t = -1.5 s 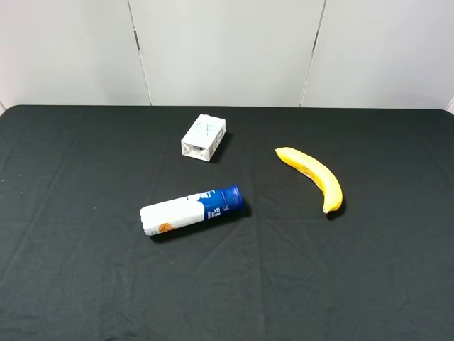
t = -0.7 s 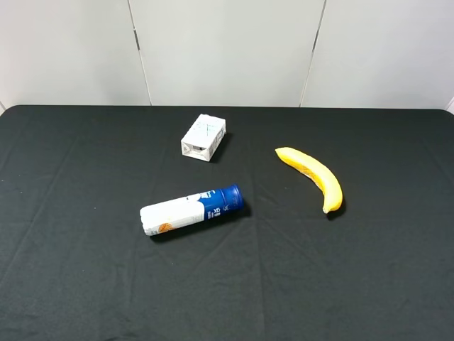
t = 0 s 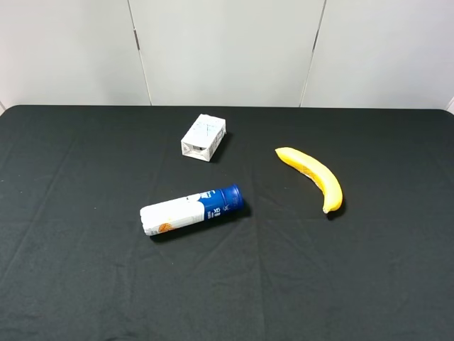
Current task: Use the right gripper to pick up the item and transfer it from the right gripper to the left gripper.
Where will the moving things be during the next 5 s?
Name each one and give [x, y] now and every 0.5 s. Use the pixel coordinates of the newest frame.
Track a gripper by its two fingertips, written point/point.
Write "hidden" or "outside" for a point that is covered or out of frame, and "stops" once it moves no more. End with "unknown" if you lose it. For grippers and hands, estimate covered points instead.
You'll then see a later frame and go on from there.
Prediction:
yellow banana: [315, 175] [315, 175] [315, 175] [315, 175] [315, 175] [315, 175] [314, 175] [308, 174] [287, 179] [290, 175] [292, 136]
right gripper: outside outside outside [384, 182]/[434, 181] [335, 185]/[390, 167] [312, 191]/[363, 175] [308, 205]/[353, 188] [310, 210]/[342, 196] [317, 210]/[331, 200] [321, 206]/[335, 195] [325, 166]/[342, 158]

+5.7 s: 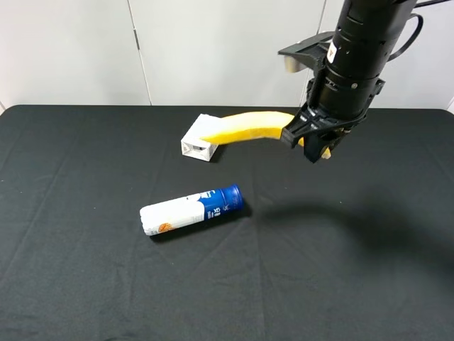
yellow banana: [267, 130] [231, 158] [213, 168] [211, 167] [210, 166] [208, 166] [204, 167] [203, 167] [202, 168] [203, 167] [213, 163]
left gripper: outside outside outside outside [68, 226]/[37, 158] [132, 229]/[102, 166] [172, 237]/[140, 178] [179, 230]/[149, 174] [186, 223]/[158, 171] [195, 218]/[167, 165] [196, 217]/[168, 164]
right gripper: [312, 161]/[328, 147] [291, 181]/[300, 161] [277, 187]/[287, 166] [275, 186]/[286, 165] [274, 185]/[284, 164] [272, 187]/[283, 165] [269, 190]/[279, 168] [268, 191]/[278, 169] [267, 191]/[277, 170] [268, 190]/[278, 168] [276, 182]/[286, 161]

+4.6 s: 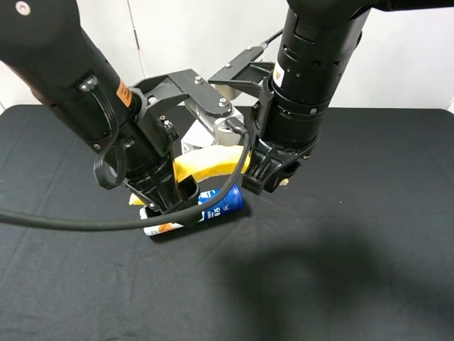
yellow banana: [204, 167] [214, 162] [221, 162] [225, 165] [228, 168] [228, 168] [228, 169] [228, 169] [229, 171] [231, 175] [231, 176]
left gripper: [196, 218]/[168, 164] [196, 217]/[168, 164] [185, 202]/[172, 173] [186, 203]/[172, 174] [187, 204]/[172, 174] [187, 204]/[172, 174] [187, 204]/[172, 174] [187, 204]/[172, 174] [185, 205]/[173, 175] [182, 207]/[174, 176] [181, 207]/[175, 176]
right gripper: [268, 190]/[279, 168] [277, 181]/[287, 160] [282, 183]/[292, 161] [272, 190]/[289, 158] [263, 189]/[287, 154] [258, 172]/[284, 147] [305, 176]/[339, 162] [370, 188]/[412, 180] [411, 185]/[453, 178] outside outside

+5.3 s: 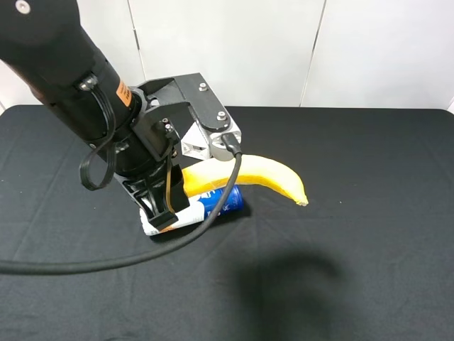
yellow banana: [231, 176] [232, 176] [233, 175] [219, 156] [176, 113] [101, 80] [60, 80] [75, 137] [77, 164] [76, 171] [76, 177]
left gripper: [181, 207]/[175, 176] [181, 207]/[175, 176] [182, 207]/[176, 175] [171, 186]/[166, 154] [135, 141]/[134, 112] [71, 114]/[81, 88] [39, 115]/[49, 86] [58, 173]/[69, 154] [66, 199]/[71, 183] [77, 198]/[59, 180] [88, 197]/[47, 178]

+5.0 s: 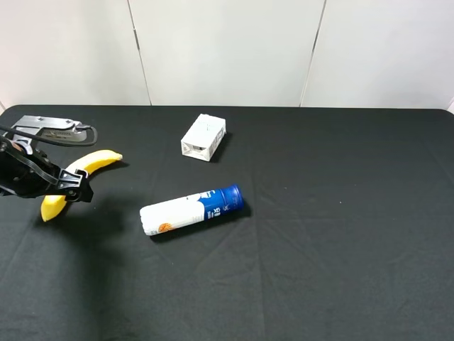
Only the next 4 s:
left gripper: [88, 197]/[47, 178] [76, 182]/[20, 176] [25, 151]/[4, 146] outside outside outside outside outside outside

